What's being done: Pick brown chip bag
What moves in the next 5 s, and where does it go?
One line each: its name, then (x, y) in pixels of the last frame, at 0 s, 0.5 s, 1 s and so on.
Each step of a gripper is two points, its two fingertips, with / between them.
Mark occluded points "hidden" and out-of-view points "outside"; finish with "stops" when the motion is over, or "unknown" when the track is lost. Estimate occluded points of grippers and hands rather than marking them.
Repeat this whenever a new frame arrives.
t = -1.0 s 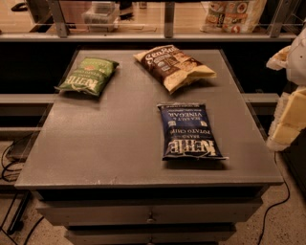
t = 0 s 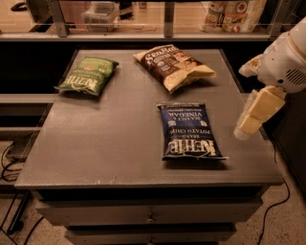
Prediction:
brown chip bag: (173, 67) (173, 67) (173, 67) (173, 67) (173, 67) (173, 67) (173, 67) (173, 67) (173, 67) (170, 66) (167, 65)
robot gripper with yellow fingers: (240, 135)/(240, 72) (232, 133)/(237, 71) (215, 127)/(231, 71) (191, 104)/(218, 56) (185, 96)/(215, 53) (181, 93)/(213, 54) (174, 87)/(207, 53) (170, 82)/(203, 53) (169, 80)/(200, 56) (169, 77)/(192, 59) (168, 74)/(185, 62)

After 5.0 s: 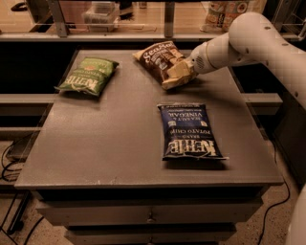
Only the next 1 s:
brown chip bag: (167, 65) (169, 58) (174, 43)
robot gripper with yellow fingers: (168, 74)/(185, 62) (173, 59)/(179, 55) (178, 37)/(184, 34)

